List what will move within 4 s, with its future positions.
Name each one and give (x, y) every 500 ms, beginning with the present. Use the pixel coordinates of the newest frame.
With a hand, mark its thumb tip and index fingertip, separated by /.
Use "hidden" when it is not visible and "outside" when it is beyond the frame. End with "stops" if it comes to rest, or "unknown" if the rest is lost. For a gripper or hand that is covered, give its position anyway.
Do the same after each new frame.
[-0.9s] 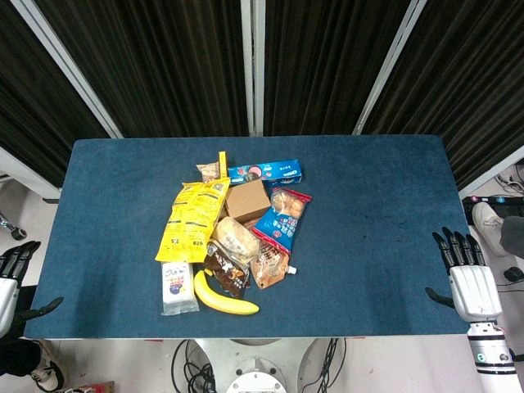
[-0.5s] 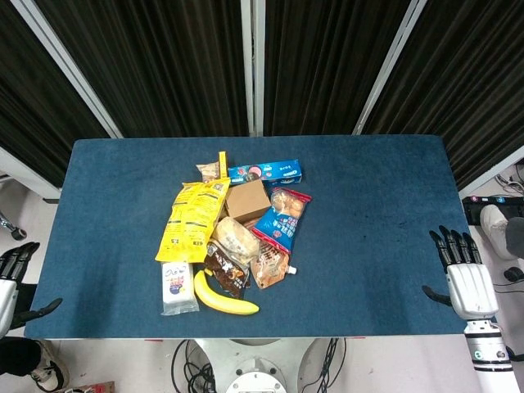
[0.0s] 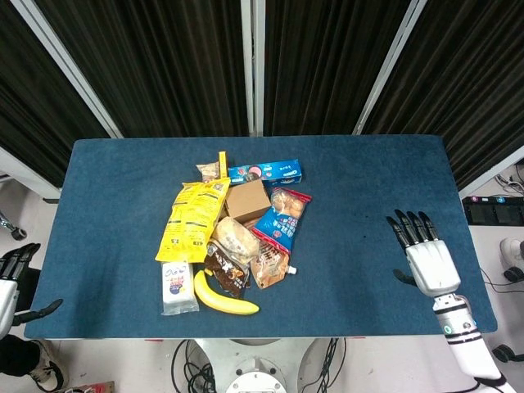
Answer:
blue and red biscuit bag: (282, 219) (282, 219) (282, 219) (282, 219) (278, 214) (283, 216) (290, 214) (294, 207) (291, 202)
left robot hand: (62, 300)/(40, 243) (59, 304)/(36, 247) (56, 304)/(33, 248) (53, 304)/(30, 248) (50, 304)/(26, 249) (51, 303)/(27, 248) stops
right robot hand: (393, 270)/(387, 217) (325, 246)/(310, 199) (301, 244)/(286, 197) (293, 237)/(282, 195) (287, 230)/(276, 193) (293, 224)/(284, 198) (300, 219)/(292, 198) (307, 214)/(297, 190) (307, 213)/(294, 183)

